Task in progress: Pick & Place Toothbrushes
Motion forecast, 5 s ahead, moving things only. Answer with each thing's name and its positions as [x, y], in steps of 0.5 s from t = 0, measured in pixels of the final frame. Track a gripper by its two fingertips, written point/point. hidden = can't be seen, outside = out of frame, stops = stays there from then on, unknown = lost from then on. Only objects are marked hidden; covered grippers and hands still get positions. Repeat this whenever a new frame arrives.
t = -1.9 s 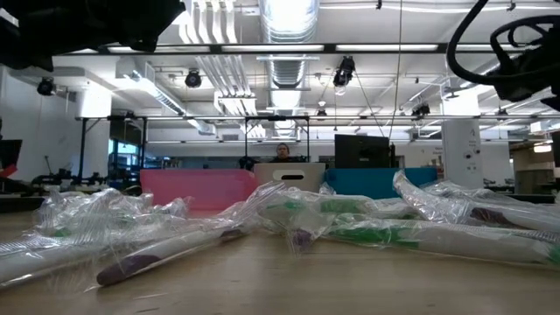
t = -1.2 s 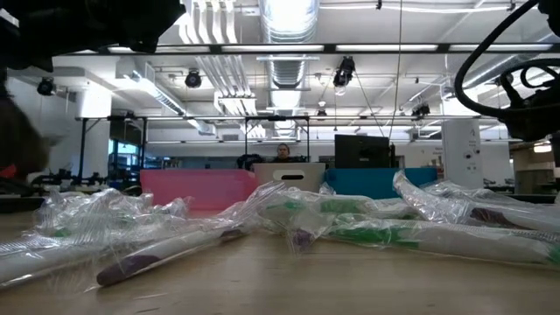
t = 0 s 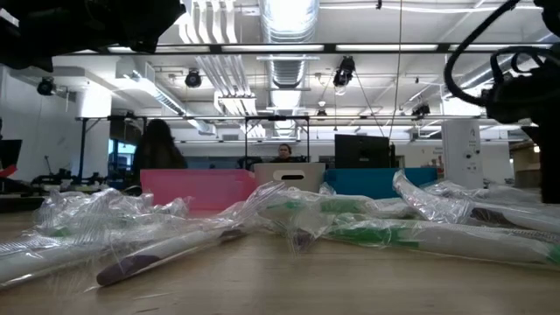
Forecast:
wrapped orange toothbrush: [555, 199] [518, 170] [443, 136] [387, 131] [367, 158] hidden hidden hidden hidden hidden hidden
robot's right gripper: [547, 204]/[549, 204] [468, 164]/[469, 165] [413, 133]/[414, 133] [360, 118]/[361, 118] [356, 161]/[357, 161] [361, 182]/[362, 182] [357, 183]/[358, 183] [353, 183]/[359, 183] [355, 166]/[362, 166] [358, 119]/[361, 120] [375, 65]/[375, 65]

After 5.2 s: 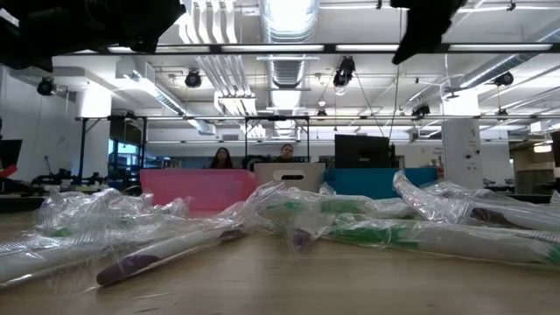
wrapped white toothbrush: [128, 215] [128, 215] [128, 215] [128, 215] [128, 215] [128, 215] [128, 215] [161, 192] [195, 170] [228, 147] [255, 134]
robot's left gripper: [185, 10]/[180, 4] [186, 10]/[180, 4] [200, 42]/[195, 37] [179, 70]/[167, 72] [167, 97]/[145, 101] [152, 169]/[117, 177] [146, 204]/[112, 214] [137, 205]/[128, 207] [139, 179]/[138, 179] [231, 136]/[231, 137] [291, 114]/[291, 114]
robot's right gripper: [397, 64]/[397, 64] [440, 72]/[440, 72] [447, 62]/[446, 62] stops

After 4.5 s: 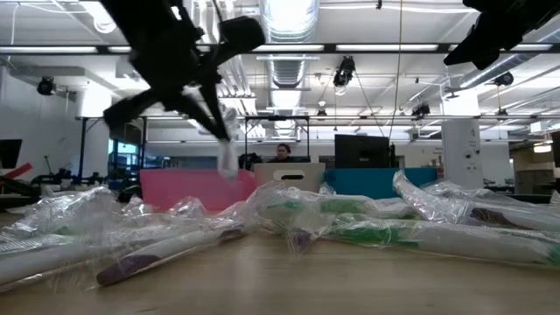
wrapped white toothbrush: [228, 147] [255, 134] [282, 121] [285, 148] [288, 175] hidden hidden hidden hidden hidden hidden
robot's left gripper: [231, 136]/[231, 137] [291, 114]/[291, 114] [285, 115]/[285, 115] [288, 145]/[288, 145] [286, 173]/[284, 174] [286, 174]/[281, 178] [285, 150]/[279, 155] [277, 168]/[270, 173] [286, 172]/[280, 177] [266, 133]/[260, 137] [232, 97]/[226, 100]

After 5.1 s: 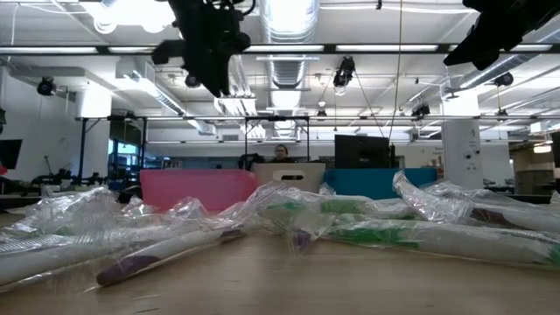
wrapped purple toothbrush: [182, 214] [182, 214] [182, 214] [182, 214] [183, 214] [184, 214] [190, 208] [205, 177] [223, 132] [237, 107] [237, 125]
robot's left gripper: [222, 93]/[215, 95] [179, 101]/[168, 101] [190, 132]/[178, 136] [191, 159]/[178, 163] [190, 197]/[176, 201] [187, 219]/[172, 222] [198, 212]/[195, 212] [208, 167]/[207, 167] [220, 123]/[219, 124] [232, 101]/[231, 101] [233, 123]/[233, 123]

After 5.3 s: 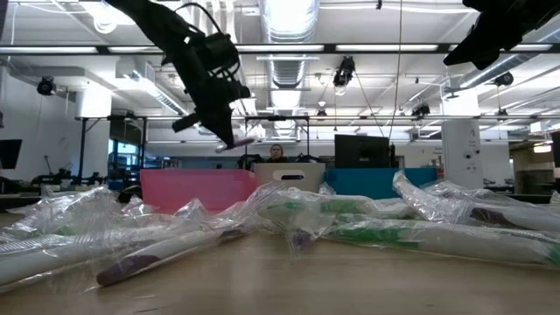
wrapped purple toothbrush: [235, 144] [222, 165] hidden hidden hidden hidden hidden hidden hidden hidden hidden
robot's left gripper: [230, 146]/[230, 146] [216, 169]/[216, 169] [210, 183]/[210, 183] [212, 186]/[210, 187] [218, 180]/[209, 185] [227, 139]/[222, 145] [237, 96]/[236, 96] [262, 72]/[262, 70] [268, 43]/[268, 40] [267, 45]/[267, 42] [267, 48]/[267, 45]
robot's right gripper: [446, 64]/[445, 64] [446, 64]/[445, 64] [446, 64]/[445, 64] [446, 64]/[445, 64] [446, 64]/[445, 64] [446, 64]/[445, 64] [445, 64]/[445, 64] [415, 30]/[415, 31] [355, 11]/[355, 11] [339, 51]/[339, 51] [411, 70]/[411, 71]

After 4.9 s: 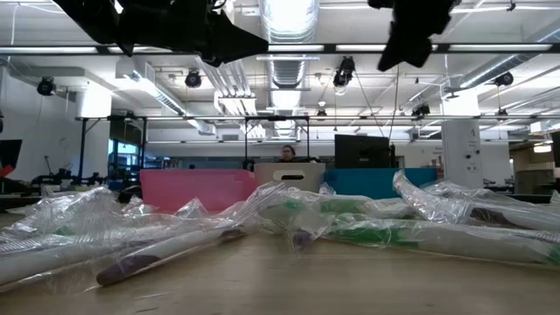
wrapped orange toothbrush: hidden hidden hidden hidden hidden hidden hidden [543, 165] [503, 131] [444, 117] [402, 107]
robot's right gripper: [385, 69]/[385, 69] [502, 92]/[502, 92] outside outside outside outside outside [554, 167]/[555, 168] [491, 130]/[491, 131] [423, 113]/[424, 114] [371, 111]/[372, 111]

